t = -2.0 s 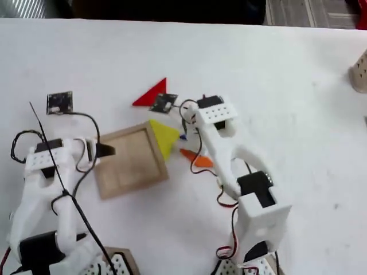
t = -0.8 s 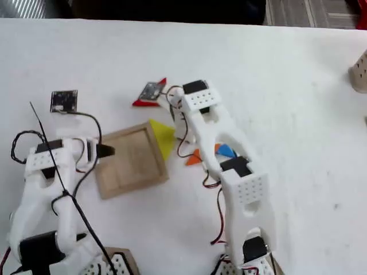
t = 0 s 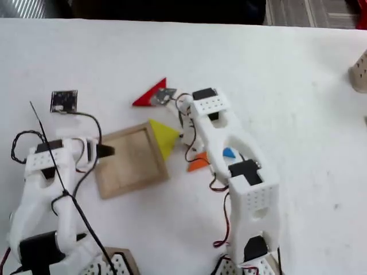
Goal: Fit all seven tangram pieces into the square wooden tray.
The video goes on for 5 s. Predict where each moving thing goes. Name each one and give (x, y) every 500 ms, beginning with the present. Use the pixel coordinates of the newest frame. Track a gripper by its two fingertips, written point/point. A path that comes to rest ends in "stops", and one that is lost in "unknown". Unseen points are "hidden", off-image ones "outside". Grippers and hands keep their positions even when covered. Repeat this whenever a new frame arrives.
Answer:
purple triangle: (195, 133) (195, 133) (195, 133) (195, 134) (195, 134) (186, 141) (163, 157) (146, 170) (145, 168) (146, 167) (148, 168)
left gripper: (95, 154)/(114, 151) (95, 154)/(114, 151) (95, 154)/(114, 151) (95, 154)/(114, 151) (95, 154)/(114, 151) (94, 154)/(113, 151) (94, 154)/(112, 151) (94, 156)/(112, 153) (102, 167)/(116, 167) (111, 173)/(122, 175) (122, 171)/(132, 174)
right gripper: (192, 141)/(210, 132) (191, 139)/(204, 130) (191, 138)/(201, 129) (190, 138)/(201, 129) (189, 138)/(200, 129) (180, 144)/(191, 136) (158, 160)/(168, 152) (146, 171)/(156, 164) (174, 159)/(183, 155) (193, 151)/(202, 148) (198, 148)/(207, 146)

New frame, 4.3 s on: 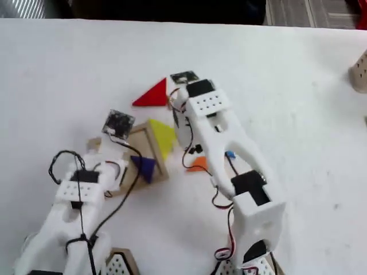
purple triangle: (145, 167) (147, 168) (150, 169) (151, 170) (151, 170) (151, 170) (151, 170) (156, 175) (166, 186) (177, 194) (186, 199)
square wooden tray: (127, 160) (127, 160) (127, 160) (127, 160) (127, 160) (127, 160) (127, 160) (131, 165) (140, 179) (153, 187) (163, 191)
large yellow triangle: (164, 137) (164, 137) (164, 137) (164, 137) (164, 137) (164, 137) (164, 137) (165, 137) (168, 137) (172, 135) (174, 133)
left gripper: (107, 174)/(119, 176) (118, 172)/(128, 174) (128, 170)/(138, 173) (135, 167)/(143, 169) (124, 157)/(133, 158) (114, 144)/(125, 144) (118, 133)/(128, 136) (131, 135)/(138, 140) (140, 146)/(144, 151) (154, 154)/(158, 160) (171, 162)/(177, 168)
right gripper: (191, 152)/(200, 149) (196, 149)/(205, 147) (201, 147)/(210, 145) (205, 145)/(214, 143) (205, 145)/(214, 143) (205, 144)/(214, 143) (205, 144)/(214, 142) (205, 144)/(214, 142) (205, 143)/(214, 142) (220, 140)/(229, 140) (233, 136)/(242, 137)

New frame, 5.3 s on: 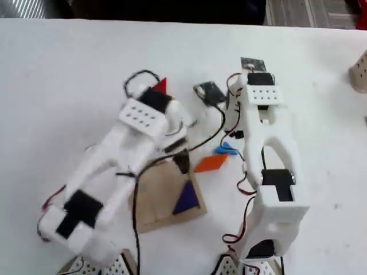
purple triangle: (186, 199) (186, 200) (186, 200) (187, 200) (188, 202) (183, 206) (178, 211) (173, 215) stops
square wooden tray: (163, 191) (163, 191) (163, 191) (164, 192) (164, 192) (161, 194) (158, 196) (154, 198) stops
left gripper: (178, 167)/(186, 173) (153, 172)/(162, 176) (128, 176)/(138, 179) (115, 178)/(124, 180) (117, 178)/(127, 179) (119, 178)/(129, 180) (122, 178)/(132, 180) (124, 178)/(134, 181) (121, 164)/(132, 167) (109, 157)/(120, 158) (95, 152)/(106, 151)
right gripper: (232, 135)/(241, 135) (211, 154)/(223, 150) (191, 173)/(206, 164) (180, 183)/(197, 173) (183, 180)/(201, 172) (197, 173)/(214, 167) (211, 166)/(228, 161) (225, 158)/(242, 156) stops

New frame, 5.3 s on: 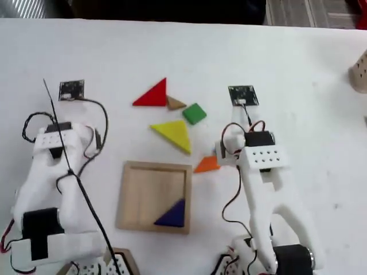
orange parallelogram: (211, 163) (211, 163) (211, 163) (211, 163) (211, 163) (211, 163) (211, 163) (211, 163) (211, 163) (212, 152) (204, 153)
left gripper: (87, 149)/(97, 147) (87, 149)/(97, 147) (87, 149)/(98, 148) (87, 150)/(99, 148) (89, 150)/(100, 149) (91, 150)/(102, 150) stops
right gripper: (227, 160)/(243, 159) (227, 160)/(243, 159) (231, 160)/(247, 159) (221, 165)/(237, 161) (213, 171)/(228, 163) (212, 174)/(225, 163) (212, 177)/(222, 164) (210, 176)/(216, 160) (210, 170)/(212, 156) (209, 159)/(214, 145) (199, 158)/(209, 148)

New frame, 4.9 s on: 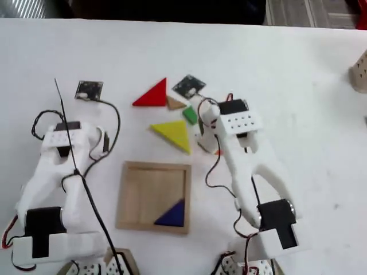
orange parallelogram: (214, 146) (162, 179) hidden hidden hidden hidden hidden (149, 202) (149, 202) (151, 205) (150, 209)
left gripper: (94, 150)/(105, 151) (88, 149)/(100, 149) (62, 152)/(72, 148) (62, 152)/(72, 148) (62, 152)/(72, 148) (67, 152)/(77, 149) (86, 151)/(97, 151) (104, 150)/(116, 152) (134, 192)/(144, 195) (137, 205)/(147, 208) (139, 209)/(148, 212)
right gripper: (209, 151)/(220, 142) (158, 183)/(167, 174) (146, 208)/(153, 195) (148, 210)/(151, 195) (149, 213)/(153, 195) (160, 211)/(167, 194) (191, 185)/(203, 175) (222, 159)/(240, 155) stops

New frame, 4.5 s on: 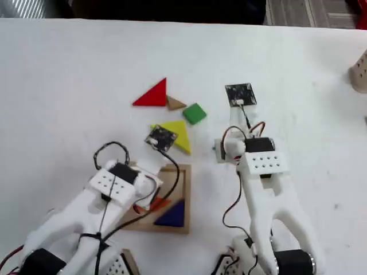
orange parallelogram: (151, 205) (150, 209) (150, 213) (149, 217) (146, 218) (144, 219) (144, 219) stops
left gripper: (137, 205)/(147, 208) (139, 209)/(148, 212) (140, 212)/(149, 216) (141, 215)/(150, 219) (134, 209)/(143, 212) (116, 190)/(127, 192) (116, 189)/(130, 190) (116, 190)/(129, 191) (118, 185)/(130, 187) (131, 178)/(142, 185) (137, 168)/(146, 174)

